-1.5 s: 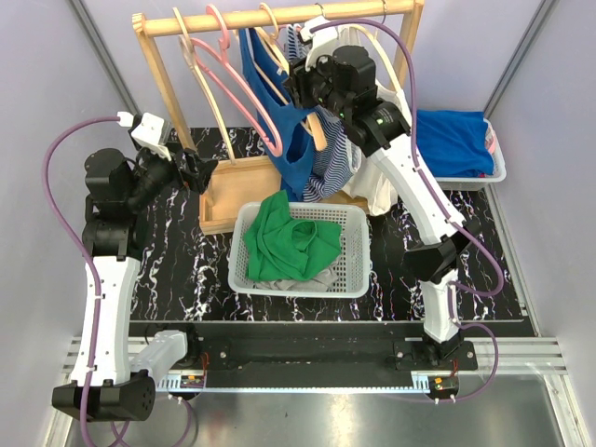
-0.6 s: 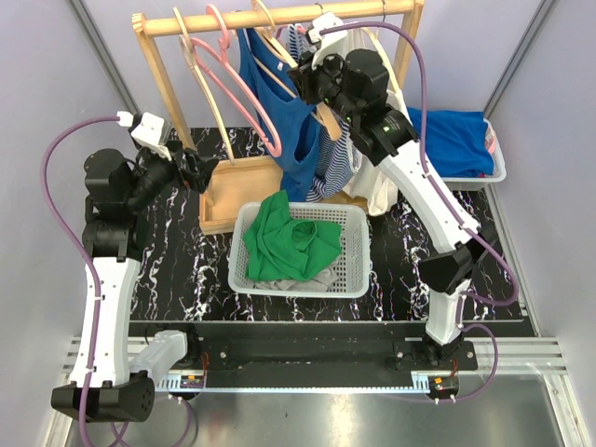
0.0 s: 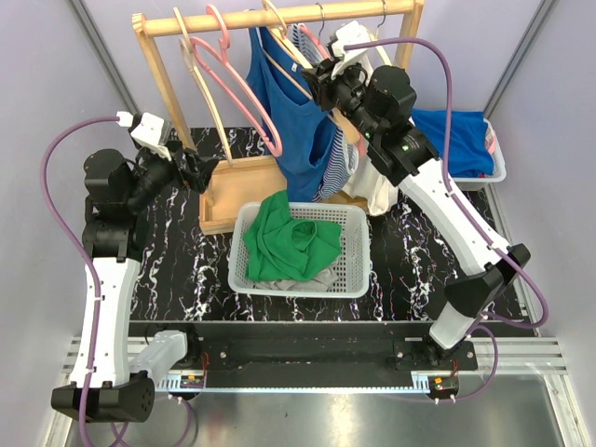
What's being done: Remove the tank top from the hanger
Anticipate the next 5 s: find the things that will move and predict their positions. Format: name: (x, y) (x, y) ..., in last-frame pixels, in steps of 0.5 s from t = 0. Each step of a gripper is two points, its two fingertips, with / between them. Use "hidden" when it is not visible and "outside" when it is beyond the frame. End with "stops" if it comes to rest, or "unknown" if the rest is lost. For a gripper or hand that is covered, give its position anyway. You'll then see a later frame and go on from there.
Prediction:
blue tank top: (292, 116) (324, 124) (354, 130) (340, 182) (327, 219) (324, 220) (322, 220) (320, 218) (318, 216) stops
cream hanger: (306, 71) (352, 73) (396, 75) (359, 132) (331, 178) (328, 181) (326, 181) (323, 177) (319, 174) stops
robot's left gripper: (182, 143)/(217, 158) (183, 134)/(217, 149) (189, 132)/(222, 149) (200, 138)/(229, 160) (234, 155)/(250, 187) (242, 144)/(256, 171) (246, 147)/(260, 173) (230, 148)/(249, 186) (235, 156)/(256, 186) (242, 149)/(262, 175) (256, 155)/(259, 159)
robot's right gripper: (305, 70)/(310, 67) (323, 95)/(327, 92) (418, 91)/(424, 86) (378, 131)/(382, 126) (357, 177)/(360, 172) (346, 180)/(348, 176) (344, 181)/(347, 176) (343, 174)/(345, 169) (342, 170)/(344, 165) stops

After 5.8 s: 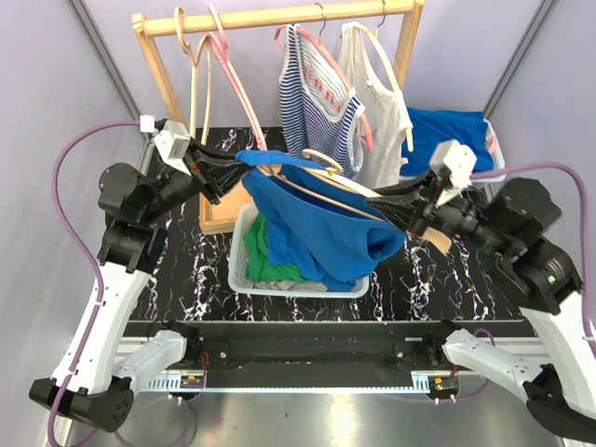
blue tank top: (320, 223) (321, 233) (324, 237) (314, 241) (299, 246) (297, 248) (293, 251) (291, 252) (289, 252) (286, 246) (287, 240)
cream hanger: (346, 196) (349, 210) (351, 217) (334, 246) (315, 277) (314, 277) (312, 277) (312, 277) (311, 277) (306, 267) (303, 255)
robot's left gripper: (252, 157)/(254, 160) (253, 157)/(254, 159) (254, 159)/(256, 162) (262, 187)/(263, 189) (262, 189)/(263, 191) (260, 196)/(261, 197) (247, 210)/(268, 224) (242, 207)/(266, 224) (241, 192)/(266, 210) (240, 179)/(265, 199) (238, 177)/(261, 210)
robot's right gripper: (369, 196)/(372, 191) (398, 228)/(401, 222) (403, 238)/(404, 232) (392, 223)/(392, 223) (365, 211)/(365, 211) (312, 258)/(321, 235) (300, 272)/(307, 251) (317, 296)/(321, 284) (321, 305)/(324, 297) (322, 304)/(322, 304) (321, 265)/(321, 265)

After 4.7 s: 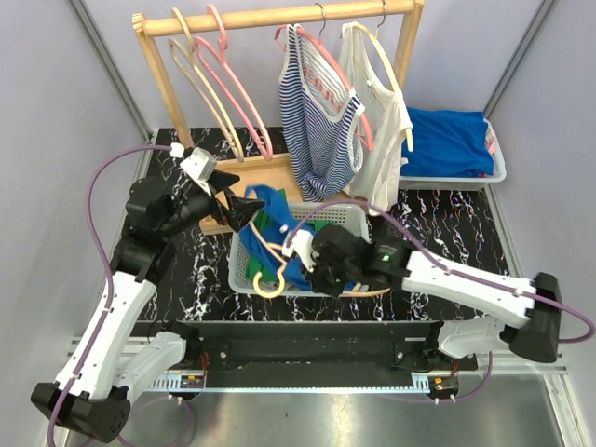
blue tank top: (284, 242) (290, 238) (296, 234) (299, 236) (291, 240) (287, 240) (291, 240) (298, 248) (308, 260) (318, 272) (319, 276)
cream hanger: (303, 260) (304, 251) (306, 244) (307, 248) (307, 251) (307, 249) (307, 245) (302, 238) (290, 230) (279, 222) (277, 229)
robot's left gripper: (239, 179)/(264, 201) (228, 161)/(253, 203) (231, 159)/(255, 202) (235, 161)/(257, 204) (244, 178)/(245, 179) (239, 168)/(253, 195) (240, 171)/(246, 179) (238, 159)/(259, 190) (234, 158)/(256, 203) (242, 165)/(257, 214) (252, 174)/(259, 213)
robot's right gripper: (317, 287)/(317, 287) (325, 271)/(325, 271) (339, 287)/(339, 287) (356, 300)/(356, 300) (352, 306)/(352, 306) (352, 301)/(352, 301) (361, 299)/(361, 299) (360, 299)/(360, 299) (343, 278)/(343, 278) (310, 260)/(310, 260) (313, 267)/(313, 267)

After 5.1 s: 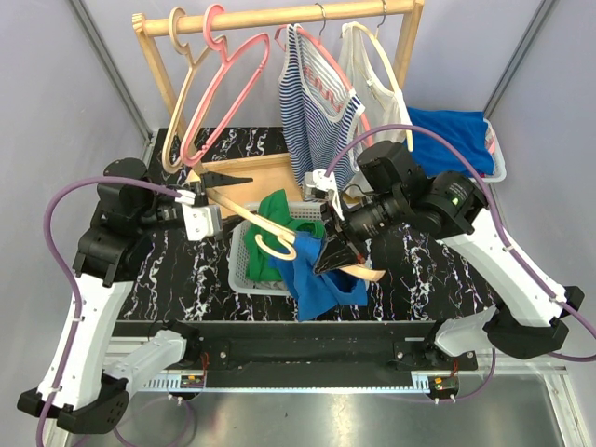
blue tank top: (319, 277) (318, 265) (317, 253) (315, 251) (316, 262) (317, 268) (317, 273) (316, 272) (316, 273) (314, 270) (312, 267)
cream hanger: (277, 231) (277, 210) (277, 189) (275, 190) (279, 221) (278, 232) (277, 242) (274, 244) (274, 246) (270, 242) (264, 235)
robot's left gripper: (253, 182)/(257, 210) (251, 185)/(255, 211) (248, 176)/(256, 210) (248, 199)/(253, 237) (245, 201)/(250, 241) (233, 209)/(240, 257) (250, 207)/(253, 249) (249, 220)/(249, 234) (251, 229)/(251, 237) (256, 220)/(254, 244) (254, 216)/(253, 239)
robot's right gripper: (315, 267)/(315, 267) (319, 242)/(319, 242) (310, 222)/(310, 222) (311, 214)/(311, 214) (323, 259)/(323, 259) (316, 271)/(316, 271) (312, 275)/(312, 275) (306, 272)/(306, 272) (304, 271)/(304, 271) (304, 267)/(304, 267) (301, 261)/(301, 259)

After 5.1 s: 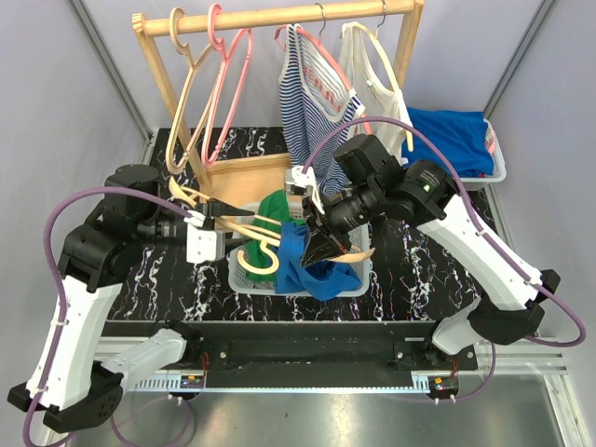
blue tank top: (312, 266) (308, 262) (305, 258) (306, 245) (307, 241) (307, 242) (318, 243) (331, 245) (322, 250) (313, 254) (313, 254)
cream hanger: (264, 234) (262, 228) (261, 222) (259, 197) (259, 190) (258, 192) (255, 188) (250, 181) (242, 172) (248, 175) (274, 222)
robot's left gripper: (254, 216)/(253, 239) (253, 233)/(253, 233) (252, 225)/(252, 225) (247, 175)/(247, 175) (249, 176)/(249, 176) (248, 179)/(248, 179) (241, 180)/(241, 180) (220, 175)/(221, 176) (179, 169)/(179, 169) (213, 171)/(213, 172) (246, 212)/(247, 212)
robot's right gripper: (301, 260)/(301, 260) (306, 246)/(306, 242) (325, 223)/(335, 198) (310, 207)/(324, 183) (285, 196)/(298, 177) (283, 186)/(283, 186) (340, 159)/(340, 159) (357, 176)/(357, 176) (317, 188)/(317, 188) (322, 229)/(338, 198) (351, 252)/(358, 207)

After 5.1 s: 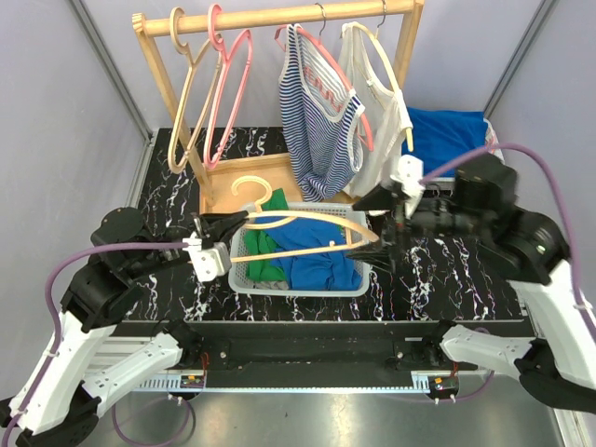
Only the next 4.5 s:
cream hanger: (278, 230) (289, 236) (296, 229) (311, 186) (313, 133) (293, 93) (281, 83) (269, 78) (258, 79) (247, 81)
robot's left gripper: (249, 216)/(250, 216) (262, 223)/(262, 223) (262, 212)/(264, 224) (207, 160)/(239, 203) (184, 156)/(226, 198) (181, 167)/(222, 209) (179, 176)/(219, 217) (179, 181)/(218, 222) (181, 185)/(219, 225) (183, 186)/(220, 226)
robot's right gripper: (344, 251)/(351, 208) (324, 250)/(324, 226) (324, 234)/(324, 232) (350, 189)/(351, 187) (326, 134)/(327, 133) (298, 94)/(300, 94) (285, 91)/(287, 90) (275, 86)/(276, 85) (264, 85)/(266, 85) (252, 91)/(254, 90)

